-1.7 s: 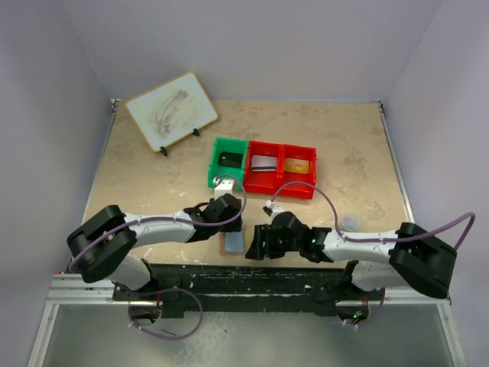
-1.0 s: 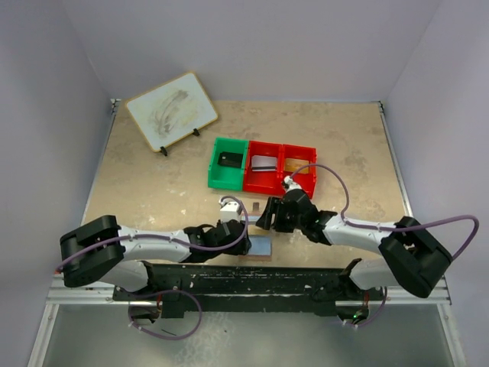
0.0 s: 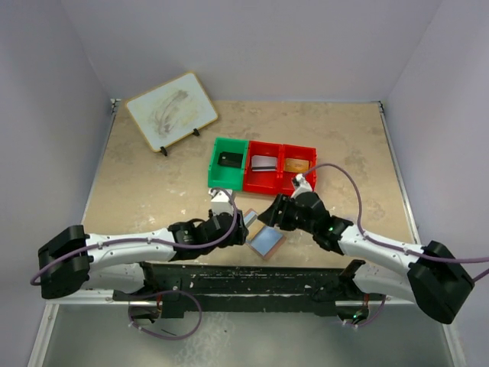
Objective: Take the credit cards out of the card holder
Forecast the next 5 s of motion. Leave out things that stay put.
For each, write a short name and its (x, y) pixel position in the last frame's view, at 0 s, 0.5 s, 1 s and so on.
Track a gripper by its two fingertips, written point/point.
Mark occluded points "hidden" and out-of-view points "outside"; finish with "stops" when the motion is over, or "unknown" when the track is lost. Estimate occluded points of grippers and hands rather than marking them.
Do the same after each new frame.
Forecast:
gold credit card: hidden hidden hidden (248, 229) (249, 230) (250, 230) (250, 230) (250, 230) (251, 230) (258, 229) (260, 229)
robot's left gripper: (234, 230)/(247, 231) (227, 218)/(246, 219) (233, 215)/(247, 217) (236, 218)/(248, 220) (242, 221)/(249, 223) (242, 224)/(247, 225) stops
robot's right gripper: (259, 217)/(270, 219) (255, 222)/(263, 226) (255, 221)/(262, 226) (254, 223)/(260, 227) (256, 230)/(260, 233) (257, 231)/(258, 233) (256, 230)/(258, 232) (257, 231)/(257, 231) (257, 231)/(257, 231) (261, 231)/(261, 231) (264, 233)/(265, 234)

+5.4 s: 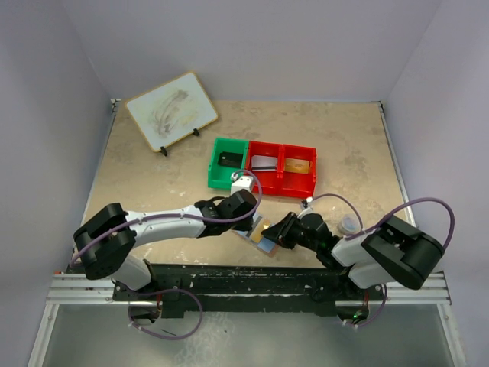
robot's left gripper: (246, 221)/(252, 222) (250, 225)/(255, 226) (248, 227)/(253, 228) (248, 227)/(252, 228) (248, 227)/(252, 228) (248, 227)/(252, 228) (248, 227)/(252, 228) (249, 228)/(252, 228) (249, 228)/(252, 229) (250, 227)/(254, 227) (256, 226)/(260, 227)

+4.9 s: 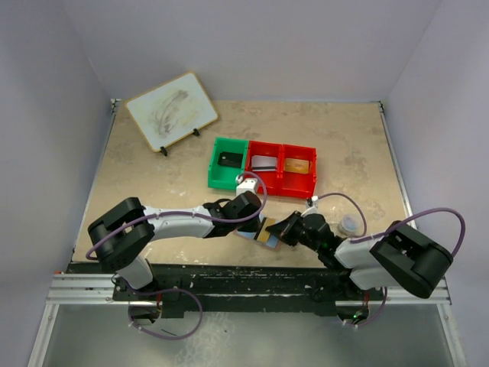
gold credit card: (265, 230) (267, 232) (266, 231) (279, 222) (305, 183) (295, 164) hidden hidden hidden hidden hidden
robot's left gripper: (255, 224)/(260, 225) (258, 227)/(262, 228) (256, 226)/(259, 227) (241, 215)/(246, 215) (203, 208)/(225, 205) (190, 207)/(212, 203) (180, 209)/(204, 205) (178, 208)/(202, 204) stops
robot's right gripper: (267, 228)/(267, 228) (267, 230)/(269, 232) (266, 230)/(266, 230) (280, 221)/(280, 221) (305, 183)/(305, 183) (298, 162)/(298, 162) (298, 165)/(298, 165) (294, 155)/(294, 155) (295, 159)/(295, 159) (295, 161)/(296, 160) (294, 166)/(295, 162)

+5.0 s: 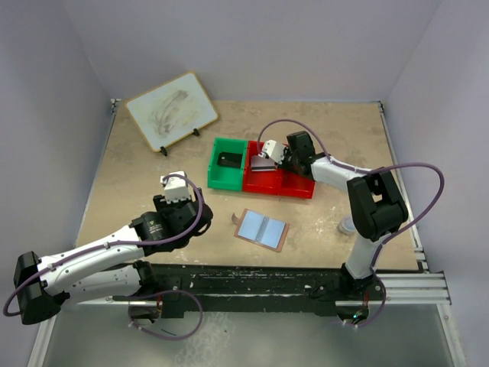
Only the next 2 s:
robot's left gripper: (175, 208)/(200, 204) (176, 209)/(200, 205) (172, 206)/(199, 201) (155, 192)/(181, 182) (119, 181)/(144, 165)
robot's right gripper: (294, 166)/(295, 162) (295, 168)/(297, 163) (302, 138)/(312, 131) (332, 157)/(360, 158) (331, 152)/(360, 156)

